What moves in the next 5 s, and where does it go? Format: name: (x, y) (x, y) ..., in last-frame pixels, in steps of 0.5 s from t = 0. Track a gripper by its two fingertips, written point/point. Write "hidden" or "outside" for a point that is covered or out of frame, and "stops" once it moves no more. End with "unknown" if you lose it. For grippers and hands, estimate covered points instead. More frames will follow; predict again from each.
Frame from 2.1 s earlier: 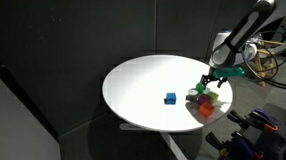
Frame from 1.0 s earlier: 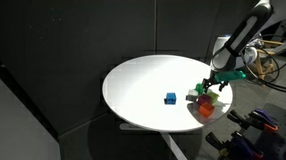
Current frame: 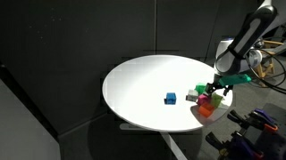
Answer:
gripper: (224, 95)/(210, 97) (227, 96)/(213, 98) (229, 95)/(214, 97) (227, 91)/(213, 93) (223, 91)/(209, 93) (219, 89)/(206, 92) (217, 90)/(204, 93) (215, 93)/(203, 97) (214, 93)/(203, 98) stops

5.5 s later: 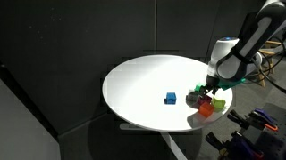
gripper: (213, 94)/(202, 99) (213, 94)/(202, 99) (210, 95)/(203, 98) (205, 95)/(204, 95) (205, 91)/(204, 92) (208, 89)/(205, 90) (213, 86)/(204, 90) (215, 86)/(205, 91) (216, 88)/(206, 94) (215, 89)/(206, 95) (214, 90)/(205, 96)

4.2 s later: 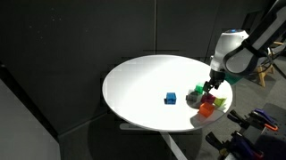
magenta cube: (208, 99) (208, 99) (208, 99) (208, 99) (208, 99) (209, 99) (209, 98) (210, 97) (212, 94) (210, 91) (206, 90)
gripper: (216, 89)/(206, 95) (215, 90)/(206, 96) (214, 90)/(204, 96) (213, 90)/(204, 96) (213, 92)/(204, 97) (211, 93)/(205, 98) (210, 93)/(205, 97) (211, 91)/(206, 95) (214, 88)/(208, 92) (212, 85)/(206, 89) (208, 82)/(202, 85)

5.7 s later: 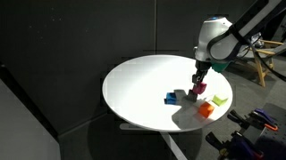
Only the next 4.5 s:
gripper: (201, 82)/(196, 86) (199, 82)/(195, 87) (198, 83)/(195, 87) (200, 80)/(194, 88) (205, 82)/(198, 89) (213, 82)/(204, 89) (221, 78)/(210, 84) (225, 71)/(213, 76) (225, 65)/(213, 71) (228, 65)/(217, 71)

